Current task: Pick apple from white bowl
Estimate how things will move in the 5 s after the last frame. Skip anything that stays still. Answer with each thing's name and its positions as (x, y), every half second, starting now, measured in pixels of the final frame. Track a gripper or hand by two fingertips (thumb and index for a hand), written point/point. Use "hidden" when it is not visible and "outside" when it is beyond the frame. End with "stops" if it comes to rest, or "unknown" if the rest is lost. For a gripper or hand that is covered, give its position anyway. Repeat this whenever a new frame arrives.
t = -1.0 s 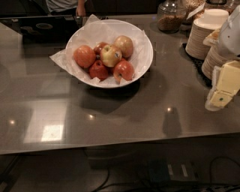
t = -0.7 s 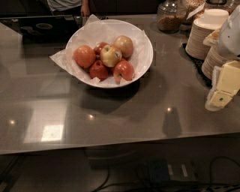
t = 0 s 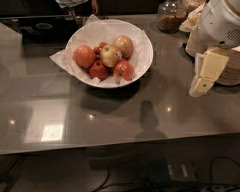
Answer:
robot gripper: (180, 28)/(193, 95) (166, 25)/(183, 90) (151, 21)/(173, 86) (151, 19)/(171, 86) (148, 20)/(165, 86) (144, 21)/(158, 87) (142, 20)/(153, 85) (141, 18)/(150, 83) (137, 14)/(143, 79) (130, 19)/(134, 72) (122, 27)/(124, 62)
human hand on the right: (93, 12)/(96, 14) outside outside outside outside outside outside outside outside (65, 15)/(69, 16) (65, 14)/(69, 16)

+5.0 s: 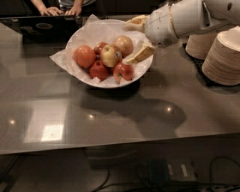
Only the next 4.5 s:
robot gripper: (122, 27)/(124, 62) (118, 26)/(120, 61) (116, 29)/(117, 61) (113, 32)/(115, 64) (108, 37)/(111, 67) (105, 41)/(107, 69) (104, 42)/(106, 68) (104, 44)/(106, 65) (104, 45)/(105, 64) (105, 42)/(106, 63)
human hand on the left: (63, 12)/(60, 14) (61, 10)/(59, 14) (61, 10)/(59, 13) (60, 9)/(58, 13) (59, 8)/(57, 13) (59, 8)/(57, 12) (58, 7)/(55, 12) (60, 9)/(57, 14) (60, 9)/(57, 14) (62, 11)/(59, 14)

